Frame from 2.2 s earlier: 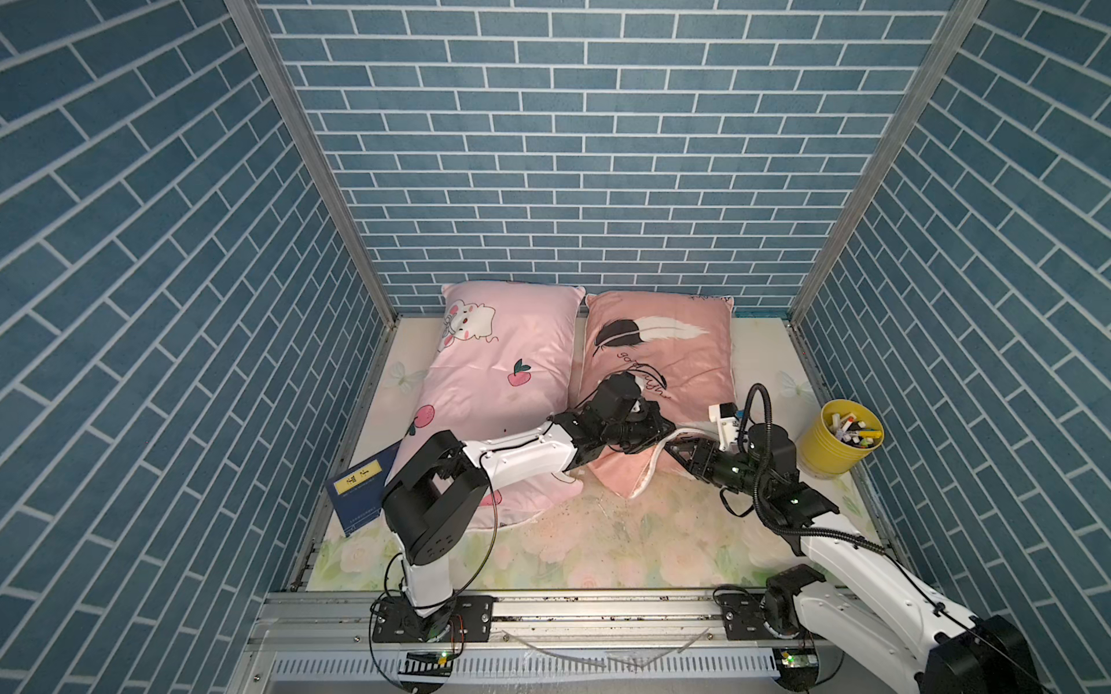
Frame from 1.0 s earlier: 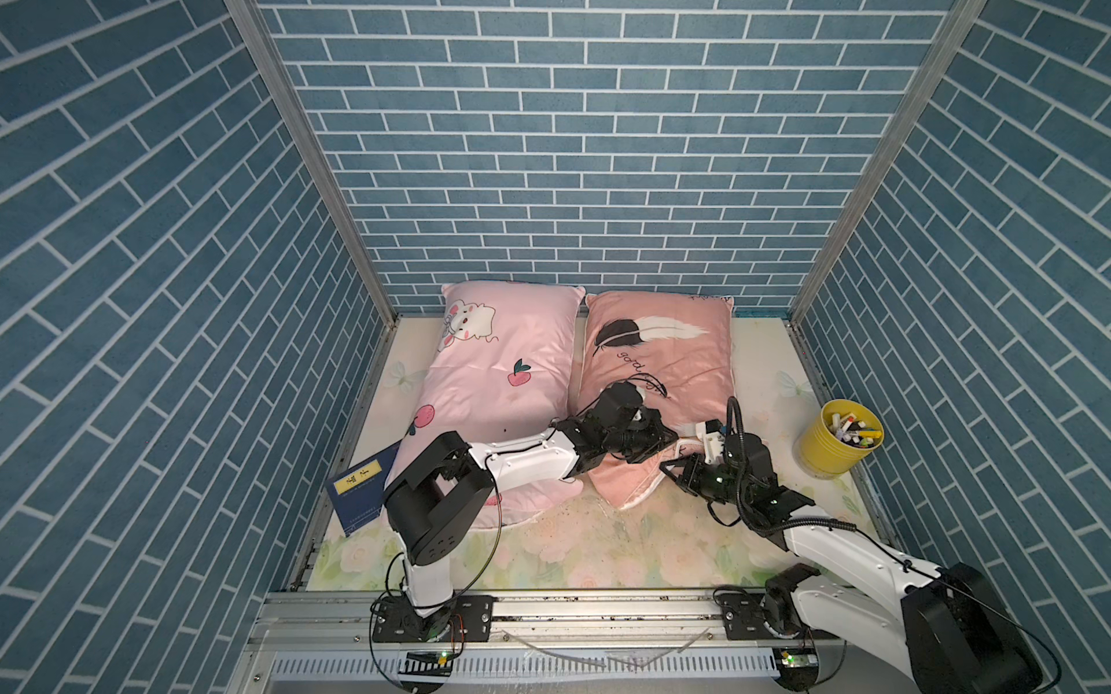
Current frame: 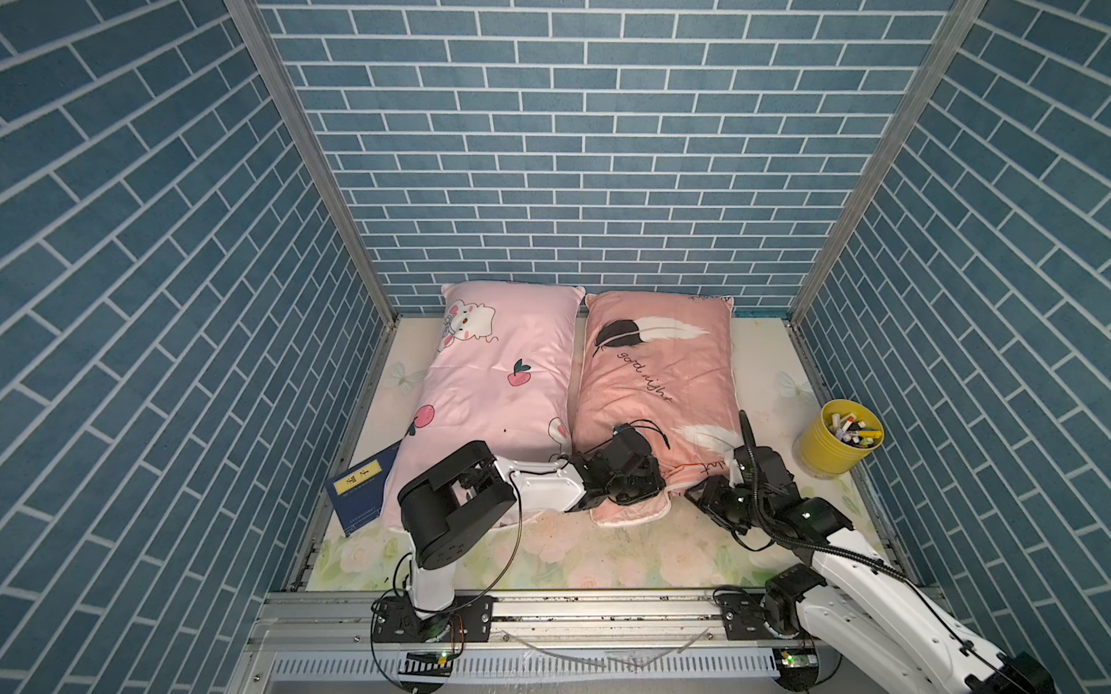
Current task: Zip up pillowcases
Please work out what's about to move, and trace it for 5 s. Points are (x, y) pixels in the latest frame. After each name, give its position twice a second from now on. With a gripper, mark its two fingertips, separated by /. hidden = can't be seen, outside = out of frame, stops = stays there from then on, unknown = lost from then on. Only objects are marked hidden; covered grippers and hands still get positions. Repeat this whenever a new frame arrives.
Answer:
salmon feather-print pillow: (654, 399) (654, 399) (654, 399) (655, 399) (655, 401) (656, 403) (658, 405) (661, 411) (661, 411) (667, 408) (680, 408)
left gripper: (661, 493)/(665, 488) (663, 493)/(667, 488) (665, 496)/(668, 491) (662, 498)/(665, 493) (639, 514)/(643, 509) (618, 526)/(621, 522) (600, 520)/(603, 514) (571, 484)/(575, 462) (502, 460)/(507, 449) (503, 448)/(509, 439) (510, 436)/(515, 428)
right gripper: (684, 494)/(686, 491) (681, 484)/(682, 481) (682, 485)/(683, 481) (681, 490)/(682, 486) (695, 491)/(697, 488) (707, 491)/(709, 488) (708, 477)/(710, 473) (672, 432)/(672, 423) (585, 413)/(587, 406) (609, 413)/(611, 406) (606, 432)/(587, 419)

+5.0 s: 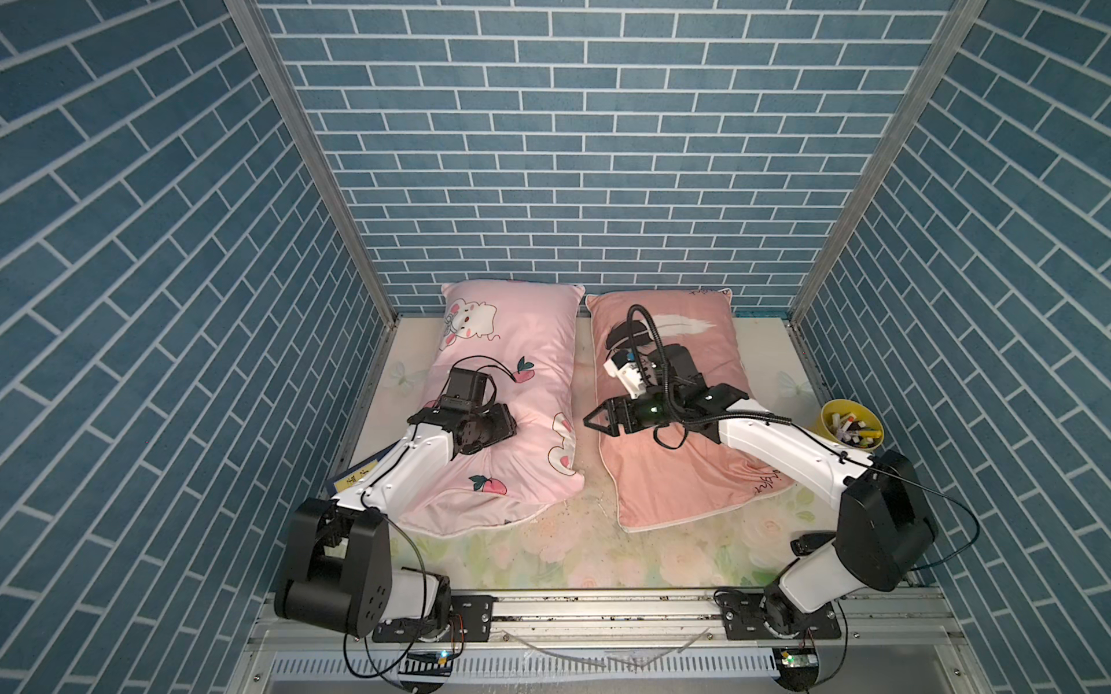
left gripper: (510, 435)/(516, 427) (513, 431)/(519, 422) (514, 430)/(519, 422) (515, 430)/(519, 421) (518, 436)/(522, 423) (529, 477)/(536, 460) (558, 498)/(558, 494) stops
right gripper: (606, 434)/(585, 420) (578, 478)/(556, 467) (577, 496)/(557, 486) (578, 506)/(563, 498) (571, 501)/(567, 497) (566, 494)/(564, 491) stops

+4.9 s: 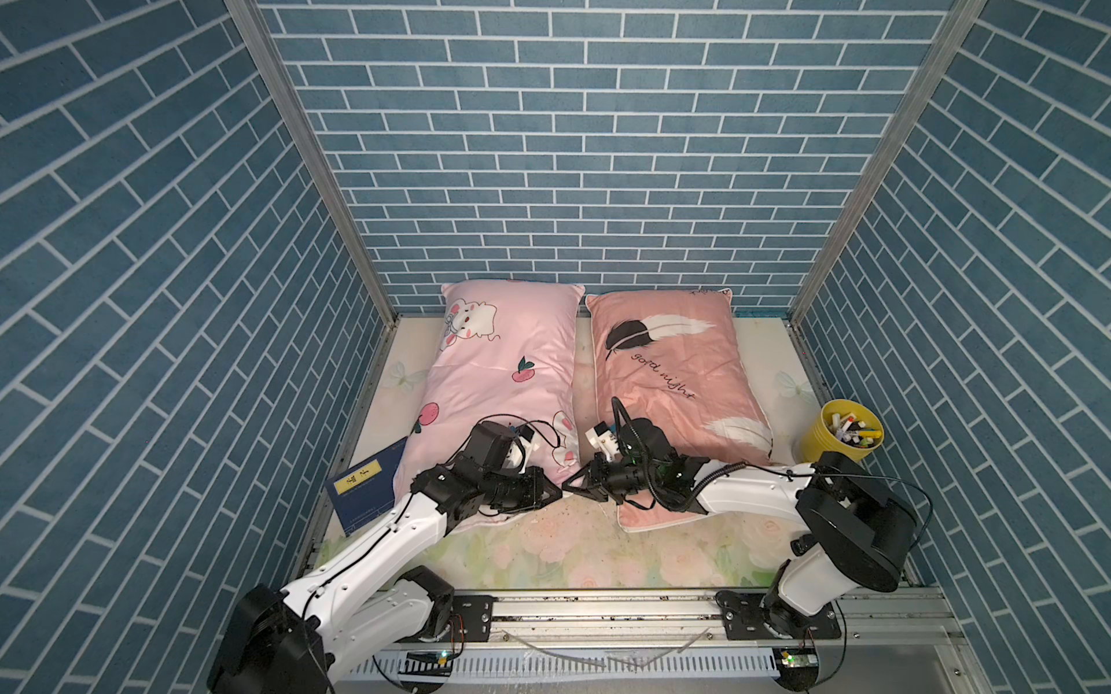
pink cartoon-print pillow: (498, 408) (498, 408) (498, 408) (498, 408) (508, 405) (531, 403) (536, 401) (540, 411) stops
left gripper: (562, 498)/(562, 494) (564, 496)/(564, 493) (563, 499)/(563, 495) (559, 501)/(559, 498) (531, 515)/(532, 512) (514, 526)/(516, 522) (505, 527)/(509, 524) (491, 474)/(484, 444) (473, 449)/(430, 440) (478, 424)/(414, 420) (480, 412)/(414, 413)
right gripper: (562, 489)/(561, 486) (562, 489)/(561, 486) (564, 489)/(562, 486) (567, 492)/(565, 488) (594, 475)/(592, 471) (642, 435)/(641, 432) (653, 413)/(651, 409) (698, 399)/(689, 378) (735, 436)/(742, 410) (736, 436)/(748, 413) (735, 429)/(757, 411)

